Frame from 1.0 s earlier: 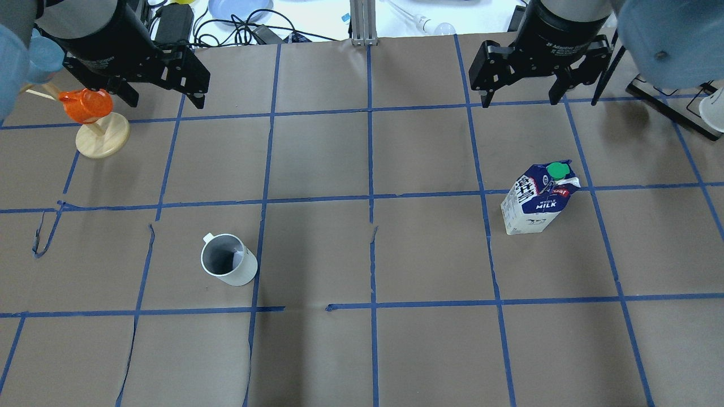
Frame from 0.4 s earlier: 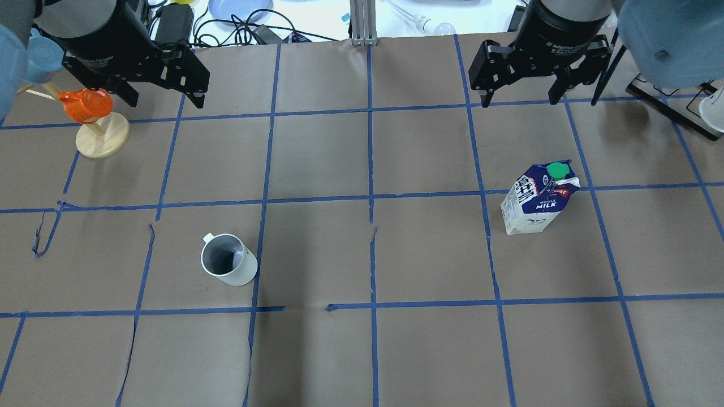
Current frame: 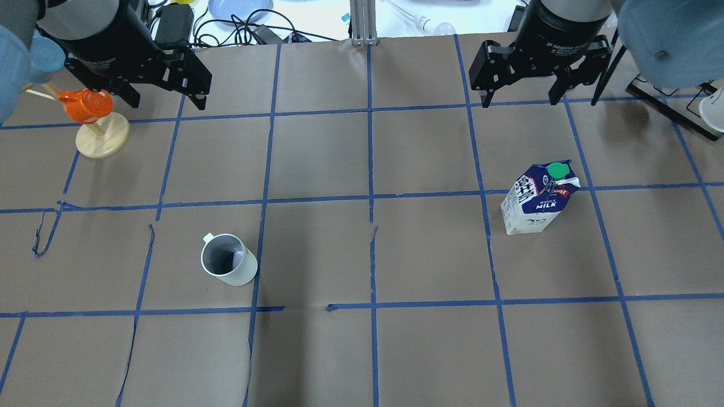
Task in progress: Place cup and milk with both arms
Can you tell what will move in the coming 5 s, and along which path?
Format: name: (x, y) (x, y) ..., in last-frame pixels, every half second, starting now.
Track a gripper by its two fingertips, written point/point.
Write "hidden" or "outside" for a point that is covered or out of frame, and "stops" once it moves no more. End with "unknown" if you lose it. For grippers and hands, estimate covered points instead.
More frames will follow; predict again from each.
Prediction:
white mug: (230, 259) (230, 259) (230, 259) (230, 259) (230, 259) (230, 259) (230, 259) (234, 248) (248, 216) (289, 193) (341, 182)
robot's left gripper: (140, 103)/(200, 104) (136, 113)/(197, 114) (135, 115)/(196, 115) (112, 127)/(172, 124) (137, 194)/(187, 190) (172, 240)/(216, 235) (181, 256)/(222, 251) (207, 255)/(217, 254) (209, 225)/(211, 225) (266, 195)/(268, 194) (323, 184)/(325, 183)
robot's right gripper: (487, 100)/(549, 99) (487, 99)/(549, 98) (488, 99)/(549, 99) (486, 100)/(548, 99) (488, 101)/(550, 100) (519, 106)/(577, 103) (532, 148)/(583, 143) (528, 176)/(572, 170) (532, 179)/(570, 173) (542, 178)/(574, 173) (546, 179)/(570, 175)

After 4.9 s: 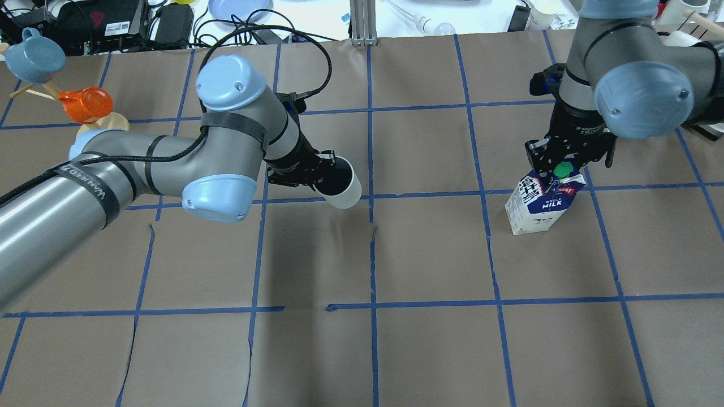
white mug: (337, 182) (364, 181) stops
blue and white milk carton: (543, 198) (549, 177) (544, 160) (495, 164) (451, 167) (432, 167) (421, 167) stops
robot's left gripper: (316, 185)/(318, 184) (347, 182)/(349, 181) (343, 184)/(354, 181) (295, 154)/(328, 148) (201, 122)/(251, 117) (145, 112)/(203, 108) (134, 116)/(191, 114) (139, 115)/(196, 113) (143, 117)/(200, 115) stops
robot's right gripper: (546, 179)/(570, 175) (552, 161)/(574, 157) (549, 139)/(571, 136) (515, 139)/(536, 139) (446, 148)/(467, 149) (424, 146)/(443, 147) (415, 148)/(447, 149) (416, 119)/(466, 121) (430, 97)/(492, 100) (482, 87)/(546, 87) (494, 97)/(559, 97)

